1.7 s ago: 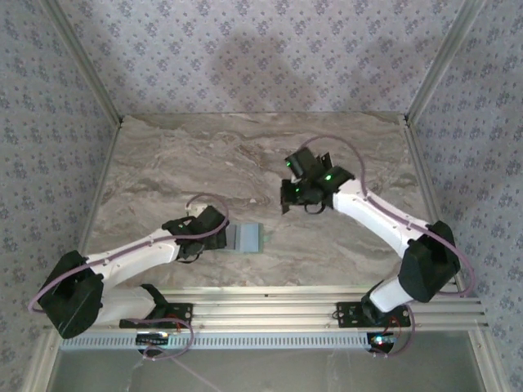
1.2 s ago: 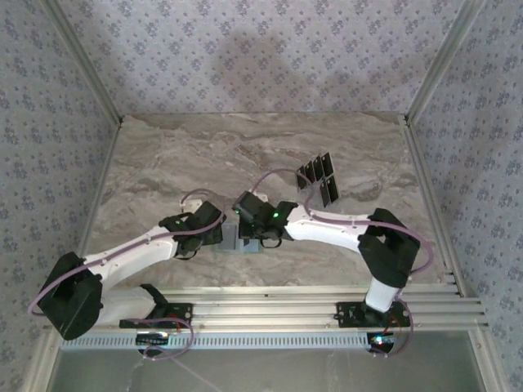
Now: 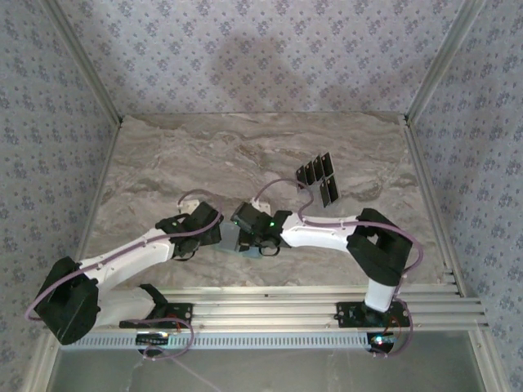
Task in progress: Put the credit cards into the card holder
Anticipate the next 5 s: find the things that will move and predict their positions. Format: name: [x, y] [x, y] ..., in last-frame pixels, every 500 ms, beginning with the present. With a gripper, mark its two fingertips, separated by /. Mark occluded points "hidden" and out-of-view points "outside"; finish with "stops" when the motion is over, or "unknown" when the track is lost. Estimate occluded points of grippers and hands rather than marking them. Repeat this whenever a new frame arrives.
pale green card holder with clear sleeves: [239, 239] [245, 237] [249, 236] stops
black credit card: [243, 240] [252, 236] [259, 233] [259, 233] [258, 232] [260, 233] [258, 231] [256, 231] stops
robot's left gripper: [181, 234]/[210, 229] [187, 234]/[217, 229] [204, 231]/[232, 231] [206, 231]/[234, 233] [203, 232]/[231, 233] stops
robot's right gripper: [250, 235]/[251, 235] [262, 229]/[262, 229] [263, 227]/[263, 227] [263, 227]/[263, 227] [263, 227]/[263, 227] [262, 228]/[263, 229] [261, 229]/[261, 229] [259, 228]/[259, 228] [259, 230]/[260, 230] stops

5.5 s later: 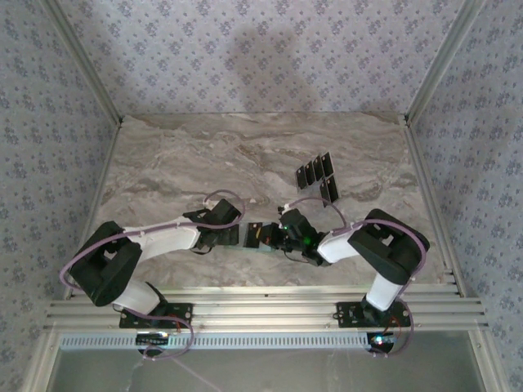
robot's right gripper: [258, 234]/[259, 234] [258, 235]/[258, 236] [250, 233]/[251, 234] [251, 235]/[262, 239] [257, 234]/[269, 237] [267, 234]/[269, 234] [264, 236]/[265, 236] [257, 236]/[258, 236] [255, 236]/[258, 236] [266, 236]/[267, 236] [256, 234]/[257, 234]

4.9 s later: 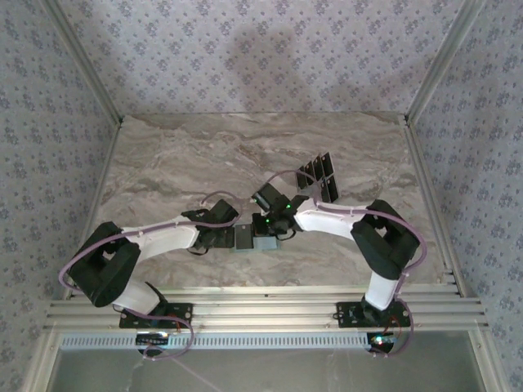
robot's left gripper: [197, 237]/[225, 237] [197, 237]/[225, 237] [197, 237]/[225, 237] [194, 236]/[224, 236] [196, 236]/[225, 236] [198, 235]/[227, 235] [201, 234]/[230, 235] [214, 239]/[242, 243] [222, 237]/[250, 242] stops
robot's right gripper: [257, 231]/[258, 231] [254, 236]/[254, 236] [251, 236]/[252, 236] [257, 220]/[268, 220] [258, 224]/[270, 222] [258, 228]/[270, 226] [248, 228]/[260, 228] stops

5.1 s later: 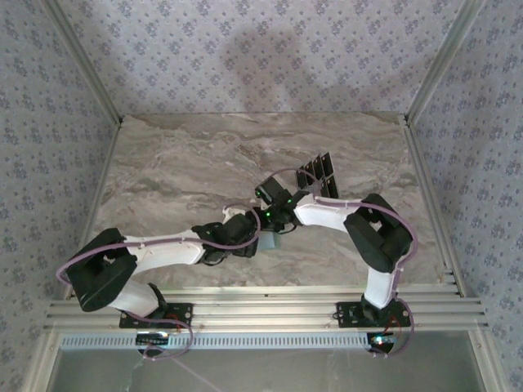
robot's left gripper: [223, 236]/[250, 241] [221, 238]/[248, 244] [221, 238]/[248, 244] [213, 232]/[242, 236] [197, 237]/[227, 238] [195, 238]/[225, 238] [200, 235]/[230, 235] stops
robot's right gripper: [247, 226]/[260, 227] [255, 226]/[268, 228] [255, 231]/[268, 233] [240, 227]/[253, 228] [227, 231]/[240, 231] [237, 213]/[250, 214] [300, 188]/[312, 187] [319, 191]/[330, 189] [322, 193]/[330, 191] [324, 193]/[327, 193] [323, 191]/[323, 191]

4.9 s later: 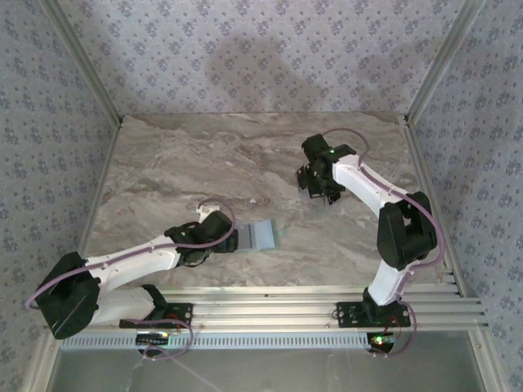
black credit card: [323, 193] [299, 206] [272, 222] [256, 231] [258, 232] [260, 232] [260, 230] [254, 230] stops
robot's right gripper: [324, 192]/[324, 192] [309, 183]/[310, 183] [264, 224]/[265, 224] [264, 235]/[264, 235] [265, 235]/[265, 235] [265, 233]/[265, 233] [263, 231]/[263, 231] [259, 231]/[259, 231] stops

